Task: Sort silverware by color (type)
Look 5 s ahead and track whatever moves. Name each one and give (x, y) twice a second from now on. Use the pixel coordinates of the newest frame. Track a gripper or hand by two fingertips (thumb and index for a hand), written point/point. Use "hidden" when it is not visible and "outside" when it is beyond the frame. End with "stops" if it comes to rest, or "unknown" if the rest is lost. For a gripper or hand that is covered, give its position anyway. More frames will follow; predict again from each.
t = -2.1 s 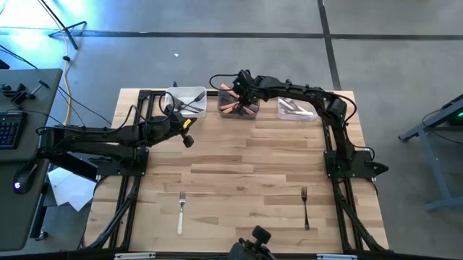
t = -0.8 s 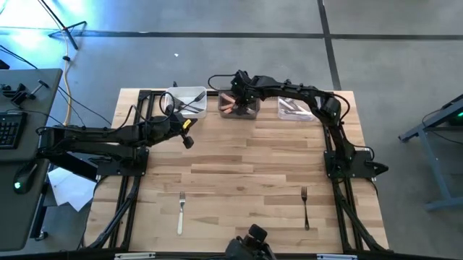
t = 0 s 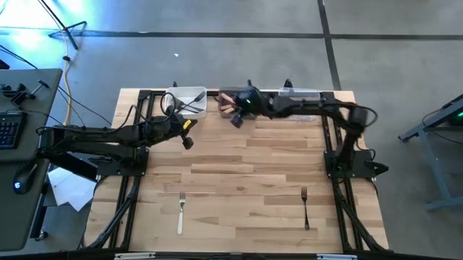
white-handled fork: (181, 213) (181, 213) (181, 213) (181, 213) (181, 213) (180, 213) (180, 211) (182, 206) (189, 201) hidden hidden
robot's left gripper: (197, 121)/(198, 121) (198, 139)/(198, 139) (186, 159)/(186, 159) (173, 200)/(174, 200) (177, 208)/(182, 211) (176, 208)/(182, 212) (175, 208)/(178, 211) (175, 208)/(175, 209) (194, 187)/(194, 187) (193, 192)/(195, 199) (186, 199)/(188, 204)
robot's right gripper: (233, 105)/(233, 104) (252, 127)/(252, 127) (260, 132)/(260, 132) (261, 131)/(261, 131) (260, 134)/(260, 134) (261, 138)/(261, 138) (261, 141)/(261, 141) (263, 143)/(263, 143) (264, 146)/(264, 146) (267, 148)/(267, 148) (270, 147)/(270, 147)

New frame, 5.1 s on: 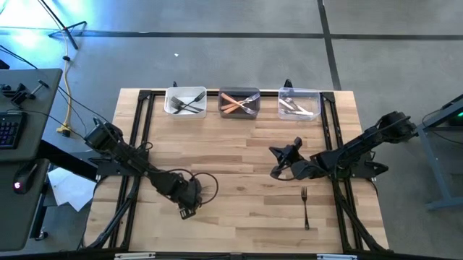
white-handled fork: hidden hidden hidden (236, 148) (236, 146) (238, 141) (250, 118) (267, 105) (289, 98) (301, 95) (300, 96)
robot's left gripper: (186, 199)/(188, 203) (203, 202)/(203, 202) (229, 178)/(229, 178) (236, 151)/(236, 151) (236, 150)/(236, 151) (236, 150)/(236, 151) (237, 144)/(235, 153) stops
robot's right gripper: (270, 148)/(270, 148) (271, 153)/(271, 153) (263, 150)/(263, 150) (249, 147)/(249, 145) (233, 150)/(235, 142) (230, 143)/(231, 142) (237, 130)/(237, 129) (292, 88)/(293, 88) (309, 85)/(309, 85) (302, 93)/(302, 93) (298, 86)/(298, 87)

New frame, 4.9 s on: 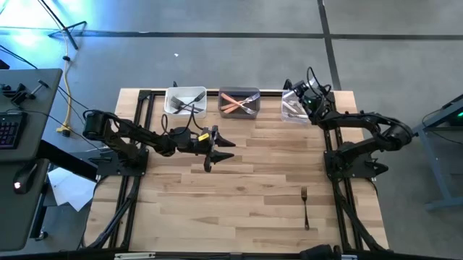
white-handled fork: (300, 96) (300, 96) (304, 104) (305, 106) (304, 111) (303, 112) (303, 112) (303, 112) (302, 112) (299, 109) (298, 108)
robot's right gripper: (300, 86)/(300, 86) (303, 88)/(303, 88) (306, 101)/(307, 102) (305, 105)/(306, 106) (300, 100)/(303, 104) (305, 94)/(306, 94) (301, 117)/(301, 116) (302, 122)/(302, 122) (300, 120)/(300, 120) (298, 115)/(298, 115) (304, 123)/(304, 123)

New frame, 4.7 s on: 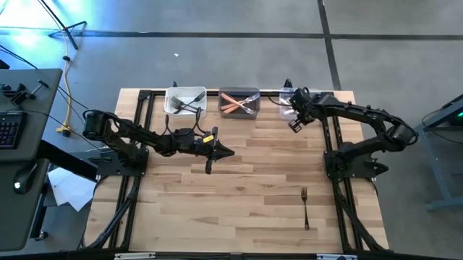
black fork: (305, 208) (305, 208) (305, 208) (305, 208) (301, 208) (298, 209) (298, 208) (283, 197) (248, 169) (227, 146) (226, 145)
robot's left gripper: (235, 154)/(235, 154) (235, 154)/(235, 154) (235, 154)/(235, 154) (235, 154)/(235, 155) (235, 154)/(235, 155) (235, 154)/(235, 155) (234, 155)/(234, 155) (228, 156)/(228, 156) (221, 160)/(220, 163) (228, 148)/(229, 159) (231, 146)/(232, 150)
robot's right gripper: (302, 118)/(302, 118) (302, 136)/(302, 136) (302, 181)/(303, 181) (308, 203)/(314, 201) (301, 203)/(306, 201) (297, 204)/(302, 202) (291, 206)/(296, 203) (287, 200)/(288, 200) (244, 165)/(244, 164) (227, 142)/(227, 142) (226, 140)/(226, 140)

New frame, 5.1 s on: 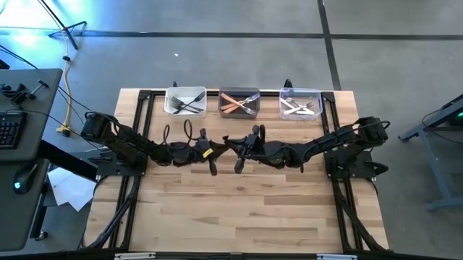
black fork: (226, 144) (225, 139) (204, 117) (187, 100) stops
robot's left gripper: (231, 146)/(231, 147) (228, 141)/(228, 141) (193, 119)/(193, 119) (185, 107)/(185, 107) (185, 106)/(185, 106) (182, 109)/(182, 109) (177, 107)/(179, 110) (177, 99)/(181, 103) (203, 126)/(203, 126) (198, 137)/(198, 137) (195, 135)/(195, 135)
robot's right gripper: (226, 140)/(226, 140) (227, 137)/(230, 132) (247, 126)/(249, 123) (252, 123)/(252, 123) (262, 122)/(262, 121) (265, 123)/(266, 123) (265, 124)/(266, 123) (269, 124)/(269, 123) (277, 127)/(277, 127) (281, 130)/(281, 130) (283, 130)/(283, 130)

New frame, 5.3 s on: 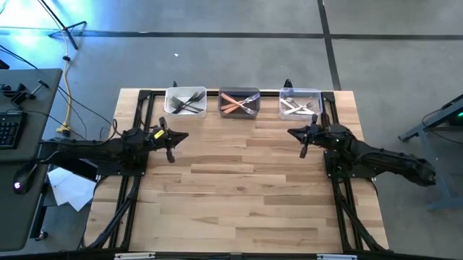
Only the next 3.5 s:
gloved human hand: outside outside outside outside (1, 214)/(11, 207) (6, 188)/(20, 184) (11, 171)/(27, 167) (13, 170)/(30, 165)

